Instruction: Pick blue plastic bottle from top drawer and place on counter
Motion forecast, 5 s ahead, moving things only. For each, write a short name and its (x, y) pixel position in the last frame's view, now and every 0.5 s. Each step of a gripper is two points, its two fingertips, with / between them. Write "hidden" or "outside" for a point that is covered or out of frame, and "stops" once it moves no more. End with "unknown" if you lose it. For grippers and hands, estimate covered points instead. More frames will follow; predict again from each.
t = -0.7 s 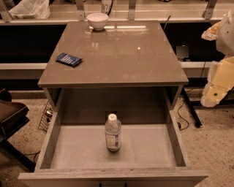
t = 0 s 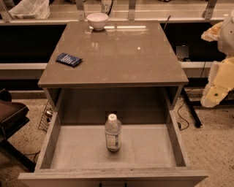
robot gripper with yellow fingers: (205, 104)/(202, 36) (201, 127)/(200, 64) (185, 142)/(189, 83) (169, 146)/(176, 90) (166, 144)/(174, 88) (144, 137)/(156, 88) (125, 135)/(141, 92) (113, 138)/(131, 96) (110, 142)/(128, 99) (105, 144)/(120, 104) (101, 140)/(112, 112)

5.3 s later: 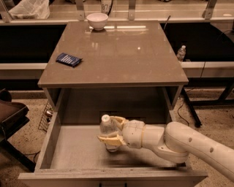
clear plastic bottle with blue label: (109, 134) (109, 133) (113, 113) (116, 80) (117, 40) (115, 9) (116, 6) (124, 11) (136, 21) (147, 31) (148, 38)
robot gripper with yellow fingers: (98, 138)/(107, 118) (98, 136)/(107, 117) (101, 114)/(110, 97) (104, 78)/(113, 64) (103, 34)/(112, 26) (101, 2)/(110, 0) (103, 1)/(112, 0) (111, 5)/(121, 2) (124, 16)/(135, 8) (135, 25)/(147, 18) (137, 33)/(150, 25)

